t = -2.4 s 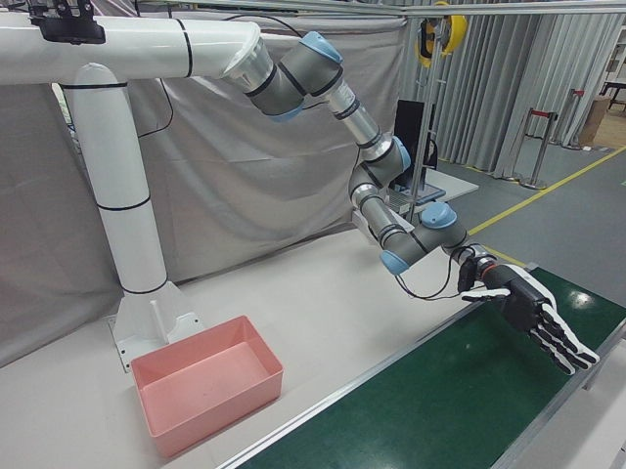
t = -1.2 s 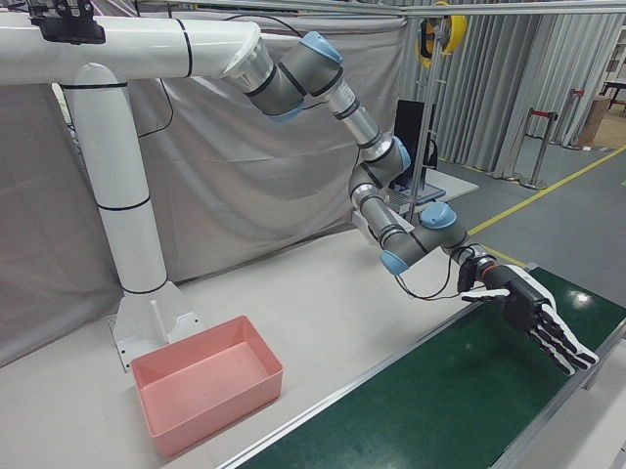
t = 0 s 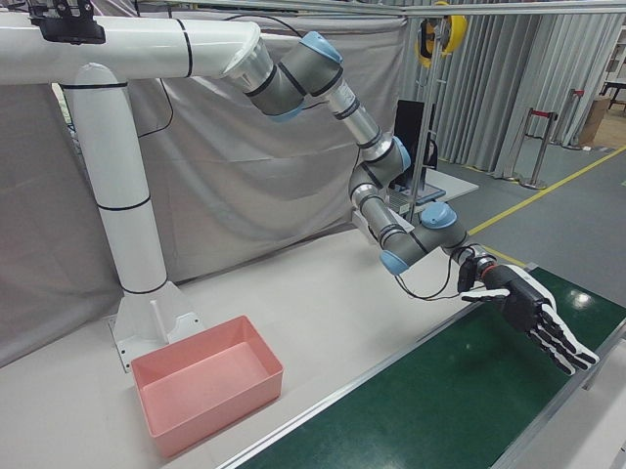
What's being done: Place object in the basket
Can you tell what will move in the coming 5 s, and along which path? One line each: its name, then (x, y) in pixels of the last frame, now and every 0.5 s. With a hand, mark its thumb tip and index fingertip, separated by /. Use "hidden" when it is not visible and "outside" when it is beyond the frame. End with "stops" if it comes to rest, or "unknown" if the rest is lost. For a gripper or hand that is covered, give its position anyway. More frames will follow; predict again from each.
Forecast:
yellow-capped drink bottle: hidden hidden hidden (282, 466) (297, 464) (313, 462) (327, 457) (340, 451) (352, 445) (364, 439) (374, 433)
five-fingered robot hand: (460, 295)/(598, 360) (460, 295)/(598, 359) (460, 294)/(598, 359) (457, 294)/(595, 359) (445, 292)/(583, 361) (434, 290)/(571, 362) (420, 296)/(556, 376) (407, 308)/(541, 396) (396, 327)/(530, 423) (385, 345)/(519, 449) (375, 352)/(507, 463)

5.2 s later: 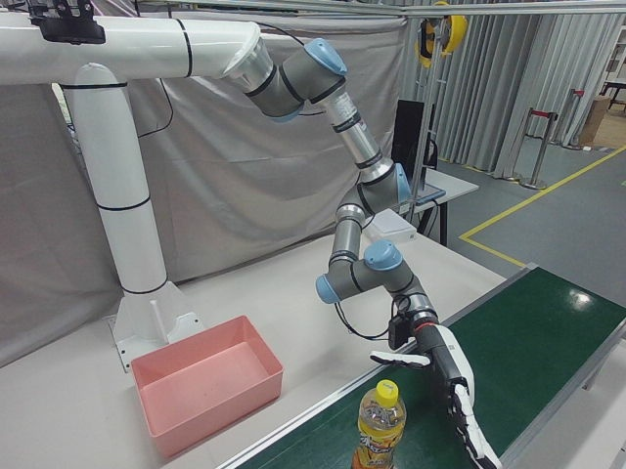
yellow-capped drink bottle: (379, 431) (390, 423) (397, 419) (404, 414) (383, 403) (337, 386) (292, 369) (243, 334) (216, 315) (208, 314) (202, 315)
five-fingered robot hand: (371, 355)/(502, 467) (366, 364)/(489, 467) (371, 387)/(454, 462) (376, 411)/(420, 455) (356, 411)/(377, 442) (312, 390)/(328, 423) (268, 368)/(279, 404) (226, 333)/(226, 363) (206, 310)/(194, 342) (203, 300)/(182, 345) (201, 290)/(170, 347)

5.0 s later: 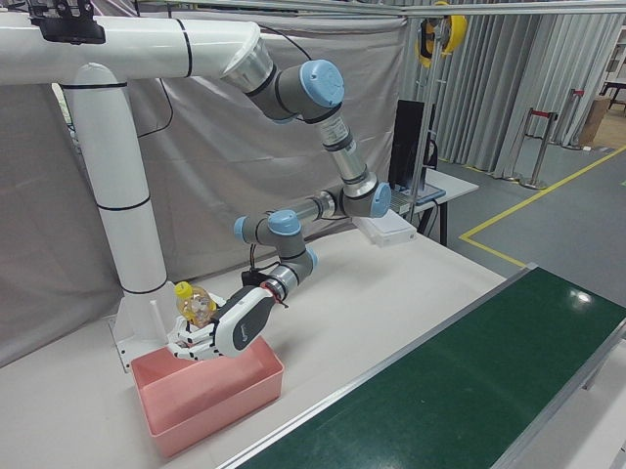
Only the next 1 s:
yellow-capped drink bottle: (201, 314) (221, 335) (242, 356)
five-fingered robot hand: (201, 291)/(169, 347) (207, 277)/(175, 344) (214, 264)/(181, 341)

